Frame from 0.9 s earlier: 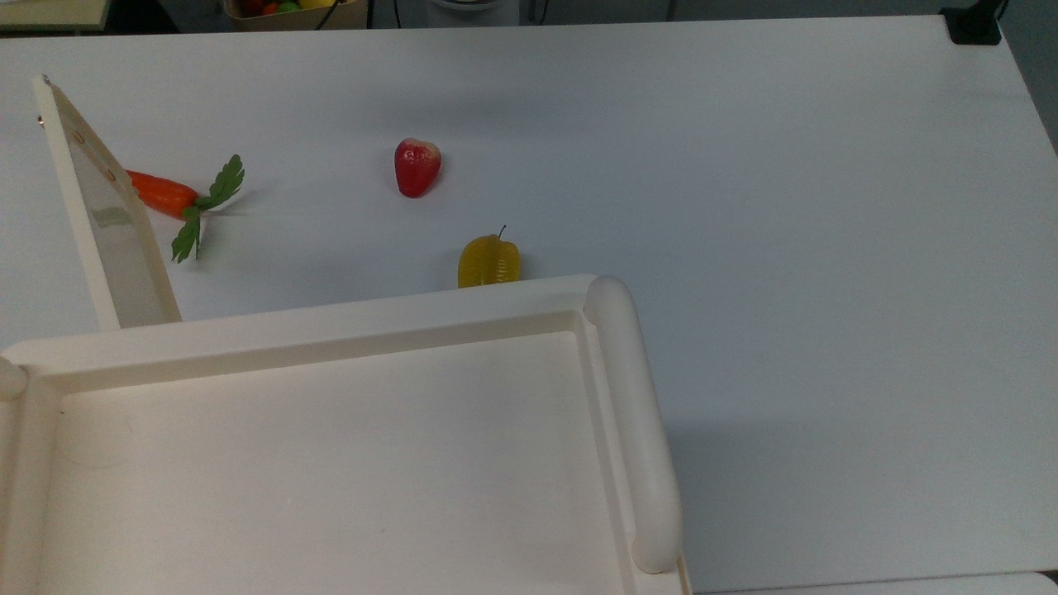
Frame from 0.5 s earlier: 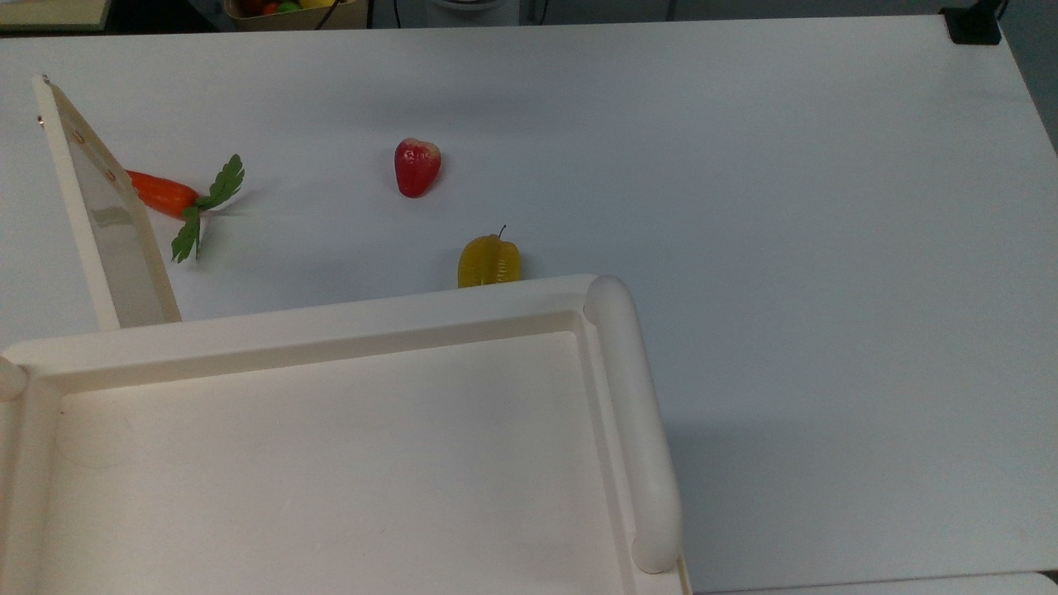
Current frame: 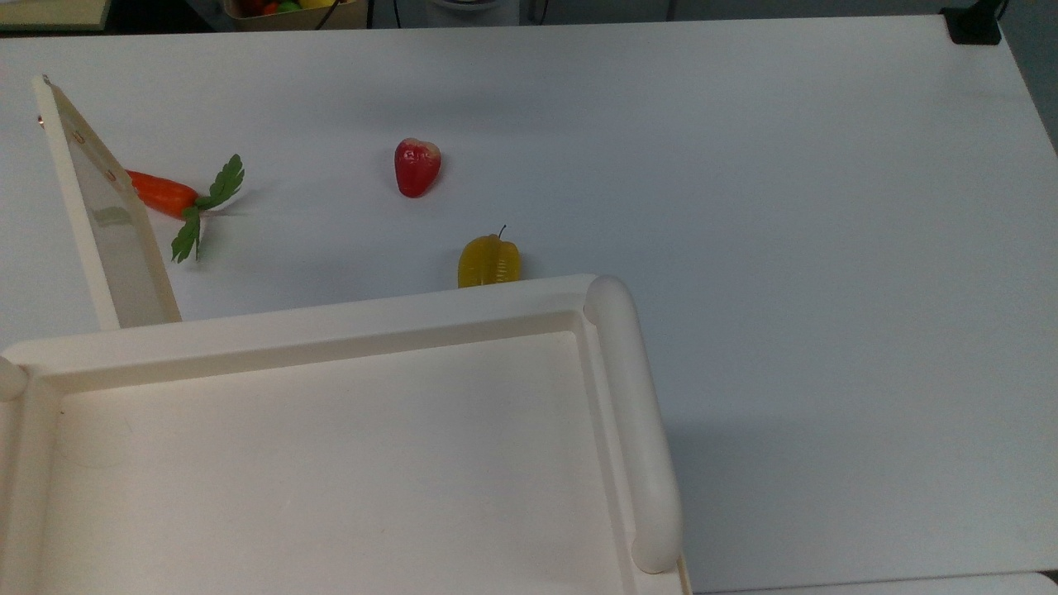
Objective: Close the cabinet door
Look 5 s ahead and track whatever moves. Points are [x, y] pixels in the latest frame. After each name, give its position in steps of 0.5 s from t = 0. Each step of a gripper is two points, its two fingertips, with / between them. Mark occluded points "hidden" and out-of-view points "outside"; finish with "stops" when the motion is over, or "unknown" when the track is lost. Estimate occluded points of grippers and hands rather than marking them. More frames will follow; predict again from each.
cream cabinet door: [119, 241] [119, 241] [119, 241] [119, 241] [119, 241] [119, 241] [119, 241] [168, 238] [241, 245] [308, 277] [337, 325]
gripper: outside/[329, 2] [262, 8]/[347, 18] [288, 20]/[309, 21] [223, 39]/[223, 39] [108, 42]/[109, 42] [22, 100]/[23, 100] outside/[1, 164] [72, 193]/[78, 194] [198, 226]/[206, 227] [356, 249]/[366, 249] [440, 304]/[451, 304]

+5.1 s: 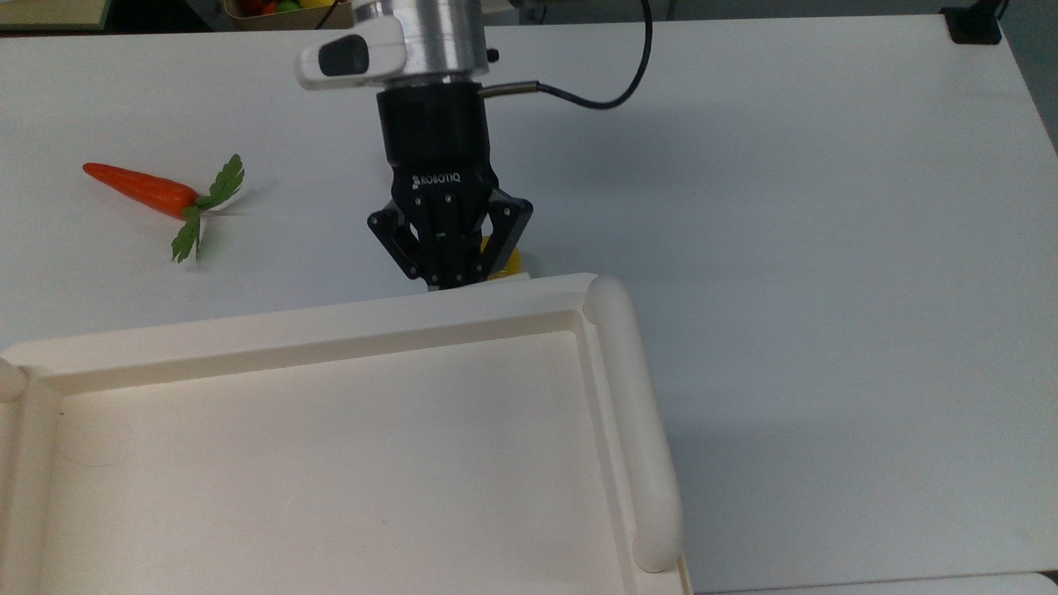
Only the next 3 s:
gripper: [455, 336]/[466, 336] [454, 376]/[466, 376] [462, 378]/[474, 378] [451, 360]/[465, 360] [417, 223]/[437, 222] [402, 91]/[433, 90] [332, 21]/[404, 16]

